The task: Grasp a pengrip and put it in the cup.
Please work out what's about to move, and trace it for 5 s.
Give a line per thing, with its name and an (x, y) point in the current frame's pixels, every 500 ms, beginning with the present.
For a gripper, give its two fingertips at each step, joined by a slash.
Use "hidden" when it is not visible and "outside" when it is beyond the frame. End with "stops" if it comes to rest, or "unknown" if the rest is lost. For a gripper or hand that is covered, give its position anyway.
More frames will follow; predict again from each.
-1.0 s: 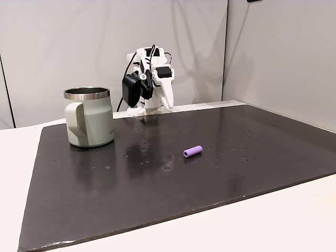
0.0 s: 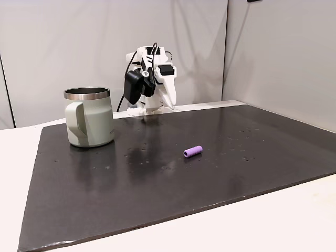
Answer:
purple pen grip: (193, 152) (193, 152) (193, 152) (193, 152) (193, 152) (193, 152) (193, 152) (192, 151) (191, 151) (190, 149) (190, 142)
white robot gripper: (175, 104)/(173, 109) (178, 78)/(176, 81) (181, 86)/(179, 89) (180, 108)/(178, 108) (186, 117)/(182, 115) (191, 130)/(184, 126) (196, 143)/(185, 137) (194, 151)/(183, 143) (191, 157)/(181, 149) (186, 154)/(181, 148) (184, 146)/(181, 143)

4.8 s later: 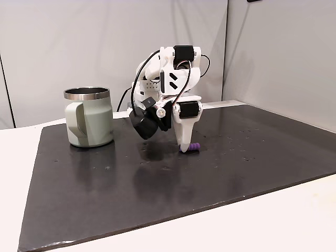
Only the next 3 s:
purple pen grip: (190, 147) (190, 133) (163, 97) (135, 60) (119, 61) (106, 73) (93, 84)
white robot gripper: (184, 152)/(181, 148) (184, 138)/(182, 135) (156, 99)/(155, 98) (127, 61)/(128, 62) (111, 63)/(113, 63) (98, 74)/(101, 74) (85, 86)/(89, 85)

